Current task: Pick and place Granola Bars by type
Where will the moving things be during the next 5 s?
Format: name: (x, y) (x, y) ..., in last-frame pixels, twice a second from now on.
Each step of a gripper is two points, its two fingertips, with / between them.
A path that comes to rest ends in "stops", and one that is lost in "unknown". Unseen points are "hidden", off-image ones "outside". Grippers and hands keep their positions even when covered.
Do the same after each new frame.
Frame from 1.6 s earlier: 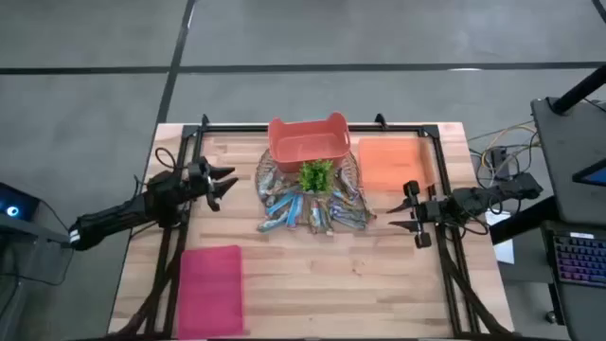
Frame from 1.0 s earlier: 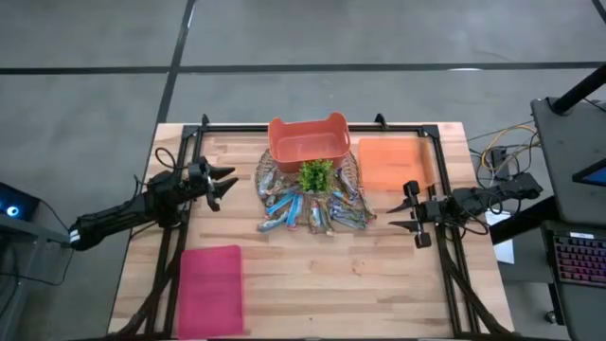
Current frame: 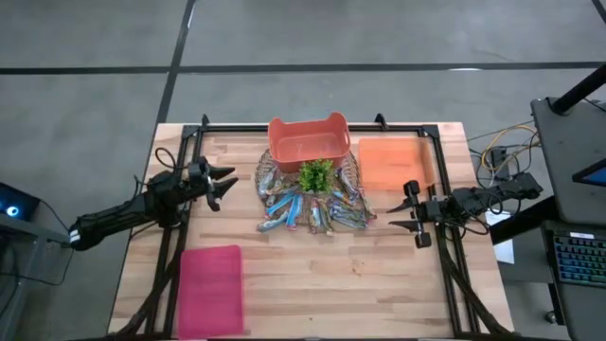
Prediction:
robot's right gripper: (388, 222)/(387, 214) (395, 222)/(392, 213) (402, 211)/(395, 192) (377, 202)/(377, 179) (361, 184)/(369, 166) (355, 198)/(363, 184) (343, 215)/(349, 201) (346, 227)/(350, 213) (351, 229)/(355, 216) (350, 228)/(354, 216) (349, 230)/(352, 220)

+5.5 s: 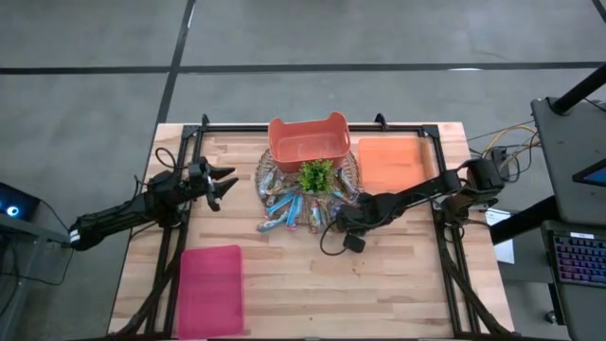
blue granola bar: (347, 220) (344, 215) (348, 213) (355, 223) (352, 200) (342, 173) (336, 150) (336, 139) (332, 139) stops
robot's right gripper: (352, 226)/(352, 225) (352, 221)/(352, 221) (350, 219)/(351, 219) (358, 235)/(358, 235) (352, 210)/(352, 210) (340, 170)/(340, 170) (335, 146)/(335, 146) (332, 139)/(333, 138) (331, 141)/(331, 141) stops

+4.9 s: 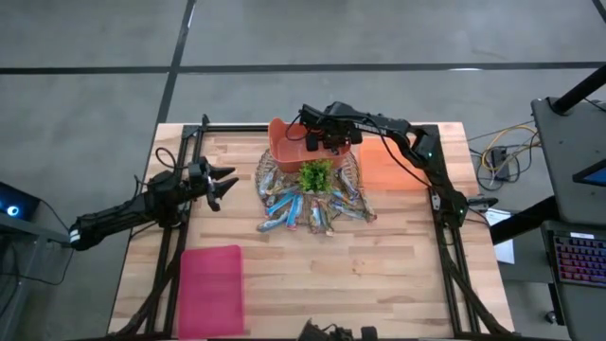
robot's right gripper: (334, 145)/(334, 145) (332, 145)/(336, 144) (330, 142)/(338, 140) (326, 126)/(338, 123) (326, 129)/(337, 123) (326, 153)/(334, 143) (341, 203)/(347, 190) (350, 219)/(355, 206) (348, 223)/(353, 212) (351, 228)/(355, 217) (350, 227)/(353, 220)

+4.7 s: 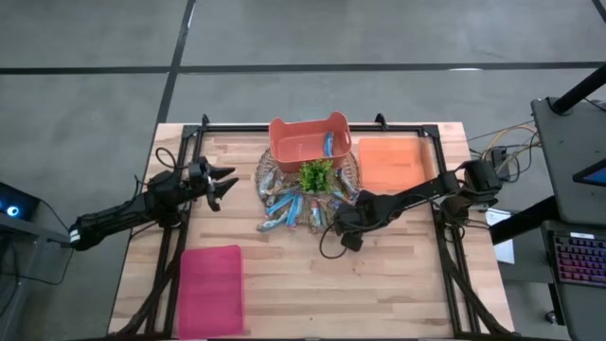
robot's right gripper: (349, 227)/(353, 216) (351, 225)/(351, 223) (349, 225)/(349, 225) (348, 227)/(348, 227) (348, 225)/(348, 224) (349, 215)/(353, 205) (358, 216)/(363, 203) (353, 222)/(358, 210) (357, 219)/(358, 215) (365, 215)/(365, 214) (364, 209)/(364, 208)

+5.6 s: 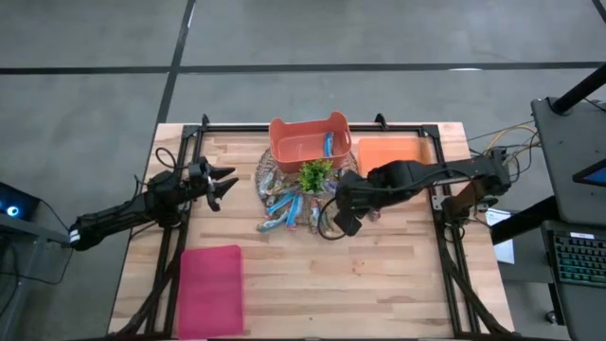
blue and silver granola bar: (338, 191) (316, 156) (310, 130) (312, 126) (314, 135) (314, 144) stops
robot's right gripper: (350, 206)/(350, 205) (327, 170)/(328, 170) (310, 134)/(310, 134) (311, 133)/(312, 133) (319, 149)/(319, 149) (323, 151)/(324, 151) (318, 151)/(320, 151) (316, 151)/(321, 149) (314, 140)/(322, 137) (311, 149)/(323, 139) (327, 185)/(337, 166)

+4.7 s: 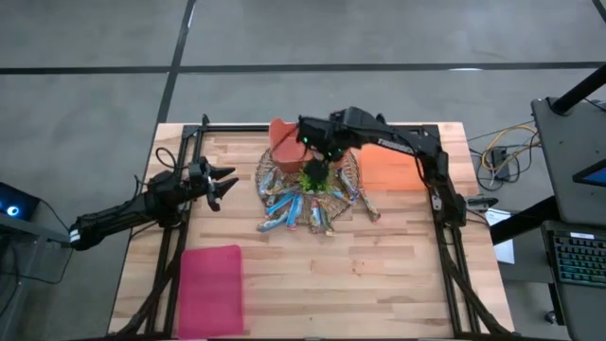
blue and silver granola bar: (347, 184) (347, 184) (347, 184) (347, 184) (347, 184) (347, 184) (347, 184) (347, 183) hidden hidden (313, 151)
robot's right gripper: (320, 166)/(331, 151) (338, 195)/(346, 176) (339, 205)/(347, 187) (339, 192)/(349, 176) (341, 192)/(350, 177) (343, 194)/(353, 179) (346, 192)/(351, 184) (347, 187)/(347, 186) (351, 193)/(351, 193) (342, 205)/(342, 205) (312, 169)/(312, 169)

